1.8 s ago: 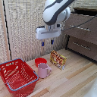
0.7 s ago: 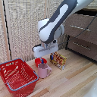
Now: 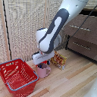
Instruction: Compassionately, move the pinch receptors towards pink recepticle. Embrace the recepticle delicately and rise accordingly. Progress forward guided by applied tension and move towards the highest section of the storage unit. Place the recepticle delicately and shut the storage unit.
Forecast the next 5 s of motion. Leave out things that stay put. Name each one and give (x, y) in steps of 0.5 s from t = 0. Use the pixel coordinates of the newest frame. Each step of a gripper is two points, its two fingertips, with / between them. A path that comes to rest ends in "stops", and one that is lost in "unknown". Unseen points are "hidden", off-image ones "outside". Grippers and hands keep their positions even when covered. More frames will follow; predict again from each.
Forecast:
pink mug: (43, 70) (43, 70) (43, 70) (41, 68) (39, 63) (39, 50) (39, 36) (40, 22) hidden hidden hidden
gripper: (49, 63)/(42, 67) (50, 66)/(43, 70) (47, 67)/(44, 69) (44, 67)/(43, 67) (42, 61)/(42, 61) (43, 49)/(43, 49) (43, 35)/(43, 36) (44, 21)/(43, 21) (47, 5)/(47, 5) outside outside

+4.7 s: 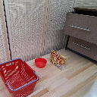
gripper: outside outside outside outside outside (92, 8)/(92, 8) (95, 3)/(89, 5) outside outside outside outside

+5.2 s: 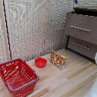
brown fabric drawer: (81, 28) (81, 28) (81, 28) (81, 28) (81, 28) (81, 28) (81, 28) (82, 27) (82, 28) (82, 27) (83, 26)
gripper: outside/(78, 1) outside/(74, 9) (77, 6)/(70, 16) (71, 15)/(65, 25) (71, 17)/(67, 27) (74, 20)/(72, 29) (77, 23)/(75, 32) (79, 24)/(78, 33) (79, 26)/(77, 33) (79, 26)/(78, 28) (81, 24)/(81, 26)

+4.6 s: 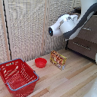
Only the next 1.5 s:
brown fabric drawer: (82, 27) (84, 25) (86, 24) (87, 24)
gripper: (79, 26)/(79, 27) (81, 24)/(81, 25) (85, 22)/(84, 24) (89, 22)/(89, 23)

